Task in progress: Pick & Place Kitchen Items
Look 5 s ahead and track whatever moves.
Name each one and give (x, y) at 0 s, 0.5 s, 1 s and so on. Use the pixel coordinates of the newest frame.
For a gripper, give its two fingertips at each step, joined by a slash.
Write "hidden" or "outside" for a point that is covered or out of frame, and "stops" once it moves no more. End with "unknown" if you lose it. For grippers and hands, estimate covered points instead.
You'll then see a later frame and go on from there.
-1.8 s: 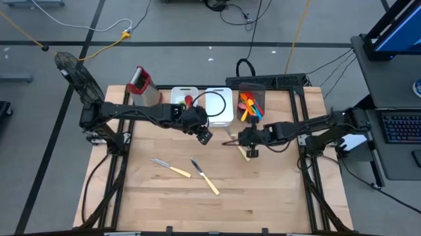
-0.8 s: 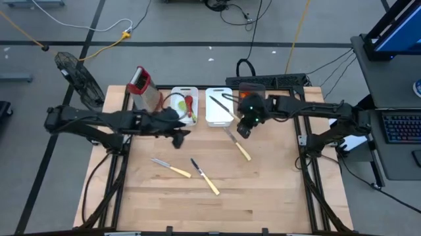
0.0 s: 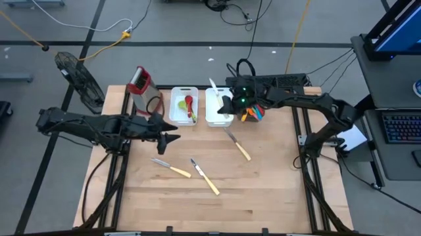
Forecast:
knife with cream handle: (218, 98) (218, 109) stops
robot's left gripper: (179, 127)/(181, 135) (179, 130)/(181, 139) (179, 133)/(180, 142) (179, 136)/(180, 145) (179, 136)/(180, 145) (178, 139)/(179, 148) (178, 140)/(179, 149) (179, 139)/(179, 148) (180, 139)/(180, 147) (180, 138)/(180, 147) (175, 135)/(175, 145)
robot's right gripper: (218, 112)/(219, 113) (216, 120)/(217, 121) (215, 117)/(216, 118) (215, 111)/(217, 114) (214, 112)/(216, 115) (215, 116)/(217, 118) (219, 126)/(219, 126) (230, 143)/(230, 142) (233, 146)/(233, 146) (228, 147)/(227, 144) (227, 159)/(224, 153)

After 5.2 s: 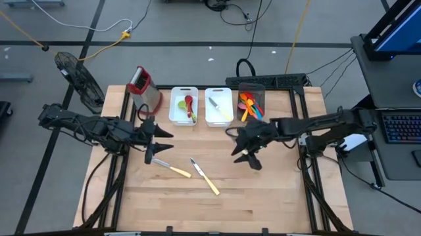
knife with cream handle: (237, 144) (237, 144) (237, 144) (237, 144) (239, 143) (239, 144) (238, 152) (236, 161) (234, 170) (220, 151) (214, 134)
robot's right gripper: (233, 162)/(230, 156) (242, 155)/(243, 148) (242, 152)/(245, 145) (243, 154)/(247, 148) (246, 155)/(250, 149) (253, 152)/(255, 150) (252, 156)/(253, 154) (249, 164)/(249, 162) (239, 175)/(239, 175) (222, 159)/(222, 159) (217, 126)/(218, 128)

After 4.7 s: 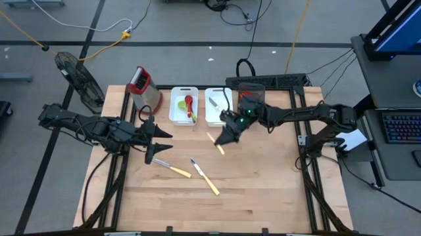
knife with cream handle: (214, 141) (215, 129) (216, 117) (216, 106) (222, 106) (221, 109) (219, 109) (217, 109) stops
robot's left gripper: (173, 136)/(173, 146) (173, 136)/(173, 146) (173, 136)/(173, 146) (173, 136)/(173, 146) (173, 136)/(173, 146) (173, 136)/(173, 146) (174, 136)/(173, 146) (174, 137)/(174, 146) (177, 133)/(176, 142) (193, 147)/(195, 152) (184, 172)/(190, 170)
robot's right gripper: (216, 146)/(216, 147) (221, 118)/(222, 119) (222, 117)/(223, 118) (216, 110)/(217, 112) (222, 113)/(224, 114) (222, 117)/(223, 118) (221, 114)/(224, 116) (220, 111)/(221, 113) (224, 113)/(224, 113) (239, 120)/(239, 120) (248, 125)/(248, 125)

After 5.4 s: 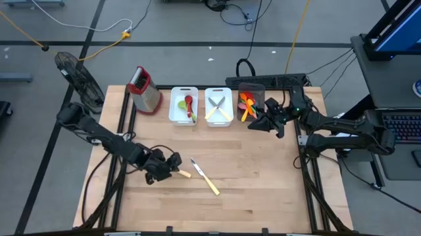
knife with cream handle: (171, 168) (171, 168) (172, 166) (173, 166) (175, 164) (177, 162) (174, 158) (189, 146) (201, 129) (203, 125) (203, 126)
robot's left gripper: (173, 176)/(180, 171) (180, 177)/(186, 171) (180, 175)/(186, 169) (176, 180)/(182, 176) (178, 177)/(180, 176) (178, 177)/(180, 176) (179, 175)/(181, 174) (196, 163)/(197, 163) (210, 144)/(210, 144) stops
robot's right gripper: (249, 127)/(249, 127) (249, 128)/(249, 128) (250, 130)/(250, 130) (250, 130)/(250, 130) (250, 130)/(250, 130) (250, 130)/(250, 130) (250, 129)/(250, 129) (248, 130)/(248, 130) (237, 138)/(234, 135) (223, 134)/(219, 130) (213, 135)/(211, 131)

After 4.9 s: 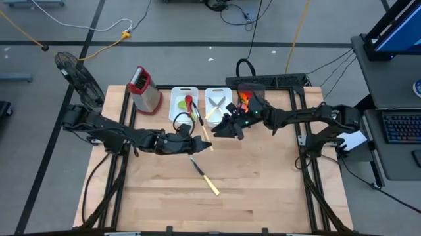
knife with cream handle: (203, 126) (203, 126) (207, 127) (217, 127) (216, 127) (213, 127) (216, 115) (232, 116) (221, 110) (218, 108) (221, 106)
robot's left gripper: (211, 144)/(212, 144) (211, 144)/(212, 144) (213, 145)/(215, 145) (223, 144)/(224, 144) (222, 145)/(223, 145) (222, 144)/(223, 144) (218, 147)/(223, 149) (210, 143)/(216, 147) (212, 142)/(218, 146) (212, 145)/(218, 149) (212, 145)/(218, 150)
robot's right gripper: (215, 135)/(212, 131) (211, 135)/(210, 131) (211, 134)/(211, 129) (211, 136)/(211, 132) (213, 136)/(213, 133) (212, 134)/(212, 133) (215, 123)/(215, 123) (229, 121)/(229, 121) (220, 115)/(220, 116) (215, 111)/(216, 112) (214, 109)/(216, 112)

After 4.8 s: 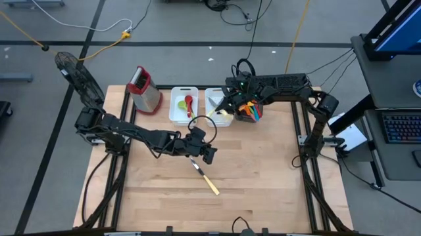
robot's left gripper: (212, 145)/(218, 149) (212, 146)/(218, 150) (213, 148)/(218, 152) (212, 153)/(217, 157) (210, 163)/(215, 167) (208, 173)/(214, 174) (207, 173)/(213, 171) (215, 182)/(222, 179) (213, 185)/(220, 180) (208, 185)/(215, 180) (210, 192)/(217, 188)
robot's right gripper: (215, 110)/(216, 113) (213, 105)/(215, 110) (214, 108)/(216, 112) (216, 118)/(217, 120) (236, 126)/(236, 127) (249, 131)/(248, 131) (257, 136)/(256, 136) (271, 127)/(271, 127) stops

